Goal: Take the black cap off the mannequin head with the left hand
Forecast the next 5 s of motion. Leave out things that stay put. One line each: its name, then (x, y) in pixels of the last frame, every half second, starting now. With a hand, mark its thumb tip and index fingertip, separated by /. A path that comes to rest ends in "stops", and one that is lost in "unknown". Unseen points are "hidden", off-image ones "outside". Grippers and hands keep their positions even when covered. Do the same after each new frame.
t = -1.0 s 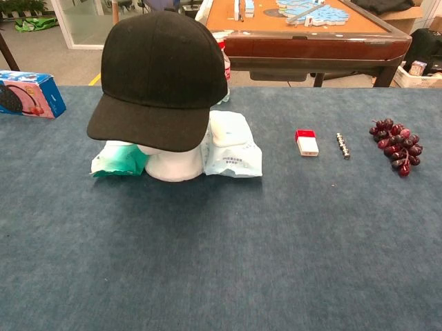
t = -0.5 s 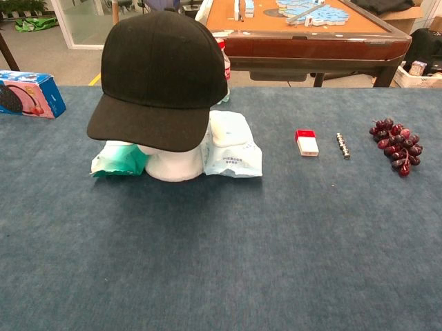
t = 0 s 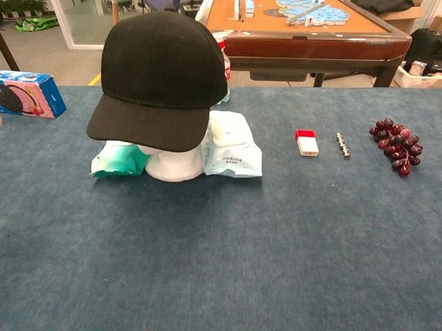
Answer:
black baseball cap: (159, 82) (159, 82) (159, 82) (159, 82) (162, 79) (165, 65) (165, 65) (164, 54) (162, 50) (159, 46) (154, 32)
left robot hand: (0, 172)/(1, 122) (68, 174)/(94, 130) (106, 157)/(130, 113) (133, 150)/(156, 108) (151, 148)/(174, 101) (157, 120)/(181, 55) (155, 119)/(175, 63) (152, 90)/(167, 66) (146, 80)/(160, 66) (142, 56)/(155, 47) (136, 12)/(147, 10)

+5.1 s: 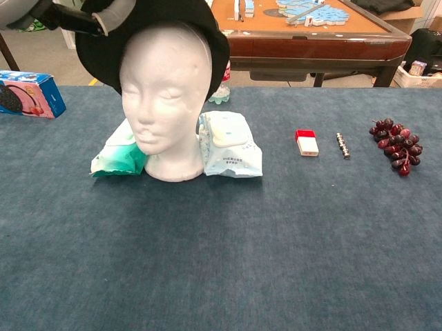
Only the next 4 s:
black baseball cap: (153, 29) (147, 20) (117, 17) (69, 41) (49, 95) (37, 115) (27, 132) (32, 169) (32, 169)
left robot hand: (134, 0)/(145, 0) outside outside outside (20, 67)/(35, 58) (3, 123)/(16, 114) (0, 155)/(15, 135) outside outside

